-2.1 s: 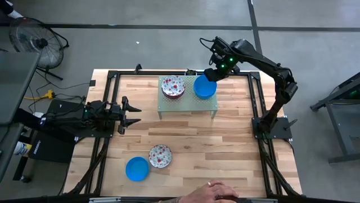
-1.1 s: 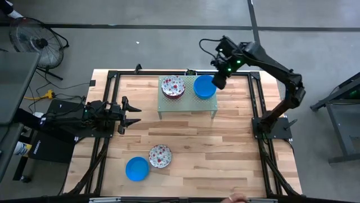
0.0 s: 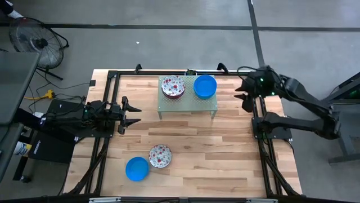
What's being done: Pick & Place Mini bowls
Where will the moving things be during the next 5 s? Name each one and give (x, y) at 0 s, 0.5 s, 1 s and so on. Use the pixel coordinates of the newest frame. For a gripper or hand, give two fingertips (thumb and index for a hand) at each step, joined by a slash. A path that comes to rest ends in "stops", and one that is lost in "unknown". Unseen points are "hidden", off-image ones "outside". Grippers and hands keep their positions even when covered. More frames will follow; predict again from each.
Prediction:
robot's left gripper: (142, 111)/(141, 120) (142, 111)/(141, 120) (142, 111)/(141, 120) (142, 111)/(141, 120) (142, 111)/(141, 120) (142, 111)/(141, 119) (144, 112)/(143, 120) (150, 116)/(151, 122) (152, 131)/(155, 136) (156, 142)/(160, 147) (154, 145)/(158, 150)
robot's right gripper: (233, 96)/(234, 91) (226, 110)/(226, 105) (229, 118)/(228, 113) (230, 121)/(229, 116) stops

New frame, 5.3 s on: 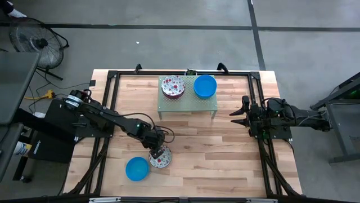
white bowl with red floral pattern: (160, 156) (161, 152) (161, 148) (160, 139) (156, 123) (155, 103) (158, 85) (169, 75) (172, 78) (172, 81) (172, 83)
human hand: outside outside outside outside outside outside outside outside (168, 202)/(175, 202) (174, 202)/(182, 202) (180, 202)/(187, 201)
robot's left gripper: (154, 146)/(158, 152) (155, 150)/(155, 150) (155, 145)/(155, 145) (154, 134)/(155, 134) (150, 116)/(150, 116) (152, 94)/(152, 94) (152, 78)/(152, 78) (162, 69)/(162, 69) (165, 72)/(165, 72) (167, 76)/(167, 77) (166, 77)/(167, 78)

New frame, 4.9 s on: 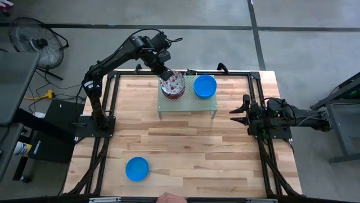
human hand: (180, 202)/(187, 201) (180, 202)/(187, 201) (180, 202)/(187, 201) (177, 202)/(184, 201) (164, 202)/(171, 202) outside outside outside outside outside outside
robot's left gripper: (166, 77)/(167, 77) (165, 78)/(165, 79) (167, 76)/(167, 77) (168, 73)/(171, 76) (162, 64)/(166, 68) (158, 61)/(161, 66) (145, 70)/(150, 75) (145, 86)/(150, 90) (138, 110)/(142, 114) (134, 126)/(138, 130) (127, 138)/(130, 141)

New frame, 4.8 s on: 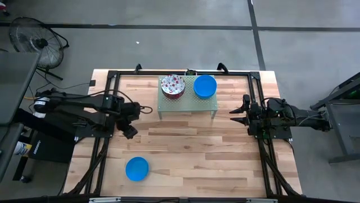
blue bowl: (137, 169) (137, 169) (137, 169) (137, 169) (137, 169) (137, 169) (136, 169) (142, 169) (152, 164) (166, 156) (179, 147)
robot's left gripper: (130, 134)/(133, 137) (125, 139)/(127, 144) (127, 143)/(129, 148) (128, 151)/(131, 156) (126, 154)/(129, 159) (133, 157)/(134, 163) (132, 161)/(132, 163) (139, 162)/(139, 162) (149, 157)/(149, 157) (159, 149)/(159, 149) (175, 141)/(175, 141)

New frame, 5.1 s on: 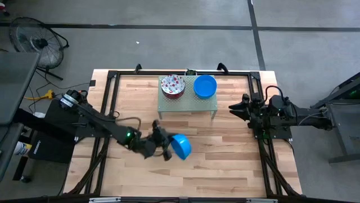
blue bowl: (181, 146) (185, 107) (188, 89) (189, 84) (189, 80) (190, 77) (191, 76) (191, 79) (192, 85) (195, 84) (199, 83)
robot's left gripper: (178, 137)/(178, 137) (180, 93)/(180, 93) (180, 72)/(180, 72) (182, 68)/(182, 68) (183, 69)/(183, 69) (184, 70)/(184, 70) (184, 70)/(184, 71) (187, 74)/(191, 83) (188, 71)/(192, 82) (186, 70)/(190, 80) (174, 66)/(179, 77)
robot's right gripper: (229, 111)/(228, 108) (217, 102)/(218, 97) (206, 96)/(208, 90) (199, 91)/(202, 86) (195, 89)/(199, 84) (198, 82)/(202, 78) (201, 79)/(201, 78) (200, 81)/(200, 81) (201, 80)/(201, 80) (203, 79)/(203, 79) (209, 76)/(209, 76)

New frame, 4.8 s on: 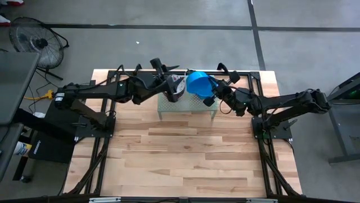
blue bowl: (199, 83) (200, 82) (206, 81) (213, 79) (211, 79) (207, 79) (206, 81) (205, 83) (205, 85) stops
robot's left gripper: (180, 66)/(184, 77) (162, 68)/(166, 79) (146, 83)/(151, 94) (139, 94)/(144, 103) (146, 102)/(148, 111) (145, 103)/(145, 112) (142, 106)/(142, 116) (142, 110)/(141, 120) stops
robot's right gripper: (207, 76)/(207, 76) (208, 75)/(208, 75) (216, 68)/(216, 68) (220, 70)/(220, 70) (220, 72)/(220, 72) (213, 71)/(213, 71) (213, 75)/(213, 75) (214, 77)/(214, 77) (214, 80)/(214, 80) (213, 82)/(213, 82) (214, 80)/(219, 78)

